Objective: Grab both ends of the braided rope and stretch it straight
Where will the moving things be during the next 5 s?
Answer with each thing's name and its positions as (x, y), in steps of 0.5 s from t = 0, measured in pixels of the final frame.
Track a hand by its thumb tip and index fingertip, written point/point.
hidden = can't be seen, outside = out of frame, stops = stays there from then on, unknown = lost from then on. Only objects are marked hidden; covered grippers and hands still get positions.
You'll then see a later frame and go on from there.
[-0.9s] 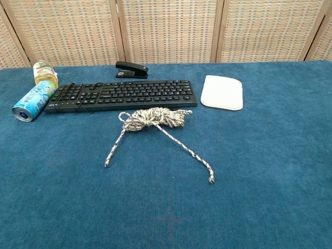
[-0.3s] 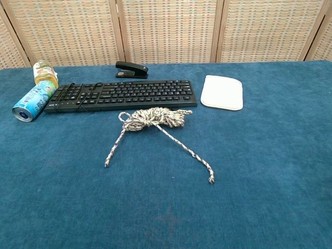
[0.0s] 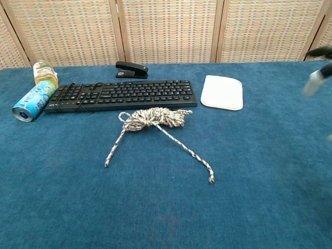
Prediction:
left robot hand: outside outside outside outside outside outside outside outside outside (29, 143)/(71, 109) (71, 147)/(103, 133)
right robot hand: (329, 138)/(307, 93) (229, 161)/(218, 135) (210, 169)/(201, 146) (206, 170)/(201, 147) (207, 166)/(204, 146) (209, 159)/(207, 147) (209, 156)/(208, 150) (207, 154)/(206, 151) (206, 148)/(206, 145) (206, 144)/(206, 142) (207, 142)/(207, 139)

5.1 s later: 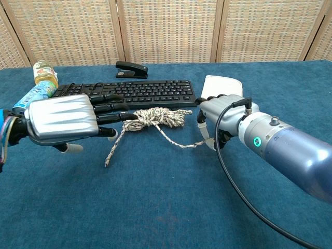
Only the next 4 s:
braided rope bundle: (157, 124) (157, 123) (157, 123) (157, 123) (155, 121) (139, 120) (134, 127) (136, 131) (136, 132)
left robot hand: (81, 148)/(111, 139) (101, 164)/(123, 159) (108, 166)/(117, 163) (109, 164)/(112, 162) (71, 139)/(74, 136) outside outside outside outside
right robot hand: (207, 141)/(207, 139) (212, 140)/(212, 137) (213, 140)/(213, 138) (214, 140)/(214, 137) (234, 123)/(234, 121) (272, 106)/(272, 103) (283, 113)/(277, 102) (284, 108)/(266, 62) outside

